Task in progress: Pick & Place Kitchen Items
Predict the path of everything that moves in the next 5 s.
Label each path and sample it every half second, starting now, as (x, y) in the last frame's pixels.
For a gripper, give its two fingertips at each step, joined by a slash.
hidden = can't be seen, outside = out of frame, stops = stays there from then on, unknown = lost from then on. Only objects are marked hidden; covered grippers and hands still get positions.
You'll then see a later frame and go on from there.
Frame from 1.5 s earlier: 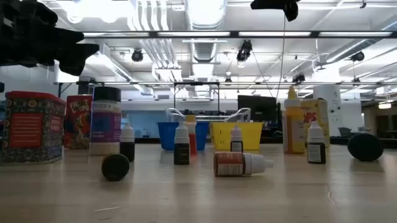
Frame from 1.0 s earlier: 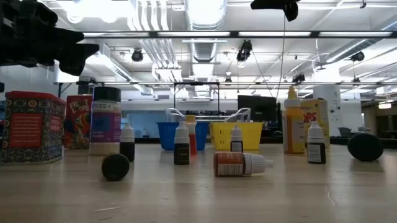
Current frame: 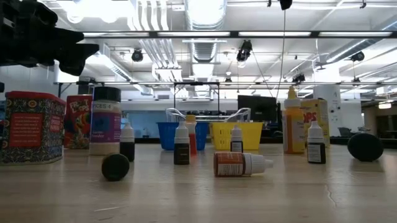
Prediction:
robot's right gripper: outside (257, 24)/(259, 26) (285, 43)/(296, 46) (297, 64)/(310, 65) (295, 80)/(308, 81) (293, 91)/(308, 89) (294, 88)/(309, 87) (303, 86)/(315, 85) (305, 101)/(317, 101) (311, 122)/(321, 121) (306, 125)/(314, 125)

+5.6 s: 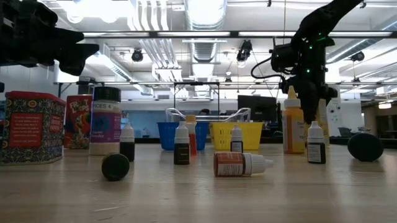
yellow Corn Pops cereal box: (314, 123) (276, 82) (242, 79) (231, 95) (226, 113) (227, 124) stops
robot's right gripper: (307, 123)/(313, 123) (271, 80)/(276, 82) (237, 79)/(240, 80) (227, 96)/(227, 97) (228, 112)/(227, 113) (229, 124)/(228, 124) (229, 123)/(227, 122) (229, 108)/(229, 107) (227, 63)/(228, 63) (233, 26)/(236, 30) (241, 16)/(243, 21)

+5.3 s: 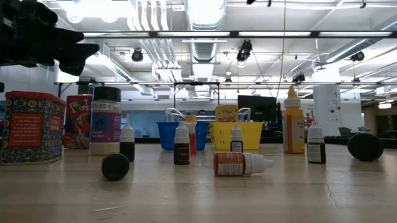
robot's right gripper: outside/(249, 2) outside outside outside outside outside outside outside outside outside outside

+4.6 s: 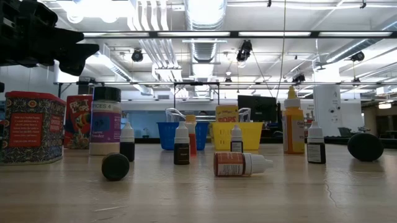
blue Frosted Flakes cereal box: hidden hidden (276, 6) (240, 24) (238, 62) (235, 86) (232, 107) (231, 122) (230, 125) (230, 121) (231, 113)
robot's right gripper: outside outside outside/(272, 2) (241, 32)/(243, 34) (239, 69)/(239, 69) (235, 94)/(235, 93) (235, 115)/(234, 114) (233, 125)/(232, 123) (232, 126)/(231, 124) (230, 116)/(229, 114) (229, 82)/(230, 82)

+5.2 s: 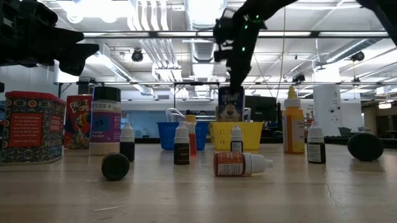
blue Frosted Flakes cereal box: (231, 110) (228, 125) stops
robot's right gripper: (230, 97)/(231, 96) (226, 115)/(227, 114) (227, 113)/(227, 111) (227, 95)/(228, 93) (255, 41)/(257, 44) (299, 37)/(299, 37) (325, 44)/(325, 45) (331, 53)/(330, 54) (338, 46)/(337, 48) (342, 40)/(341, 45) (342, 40)/(340, 46)

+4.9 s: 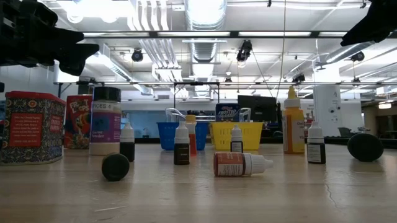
robot's left gripper: (98, 58)/(84, 49) (98, 58)/(84, 49) (98, 58)/(84, 49) (98, 58)/(84, 49) (99, 52)/(84, 41) (102, 15)/outside (108, 14)/outside outside outside outside outside

